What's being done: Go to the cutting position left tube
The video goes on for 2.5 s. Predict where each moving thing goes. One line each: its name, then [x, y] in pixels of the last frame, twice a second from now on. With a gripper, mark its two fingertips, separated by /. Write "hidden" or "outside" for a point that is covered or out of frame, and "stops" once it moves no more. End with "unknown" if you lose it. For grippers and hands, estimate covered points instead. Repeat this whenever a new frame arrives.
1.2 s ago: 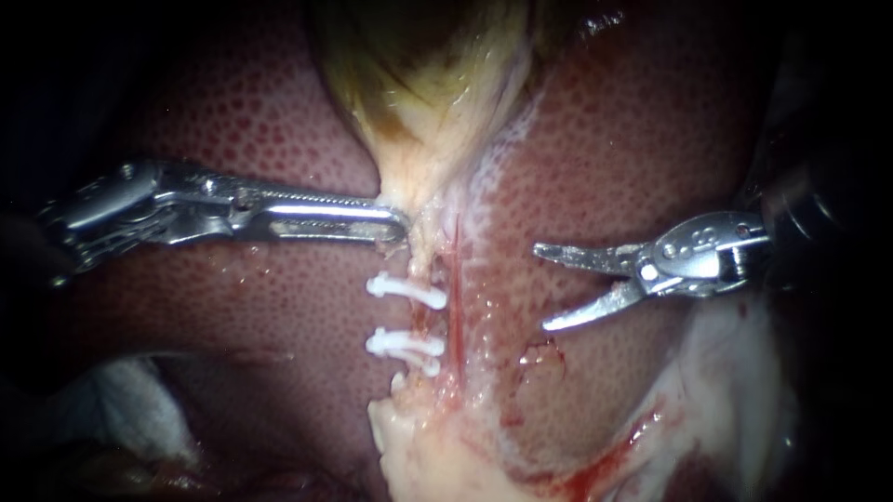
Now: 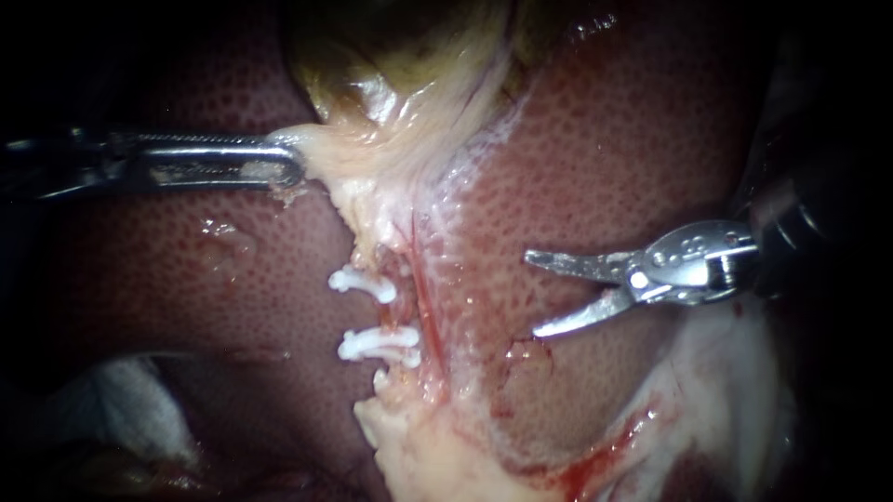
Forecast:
left gripper: [306, 173]/[299, 152] [308, 176]/[301, 157] [311, 181]/[304, 162] [315, 186]/[308, 167] stops
right gripper: [525, 257]/[533, 333] [446, 276]/[441, 345] [402, 287]/[390, 351] [370, 295]/[354, 355] [350, 298]/[340, 357] [338, 300]/[332, 358]

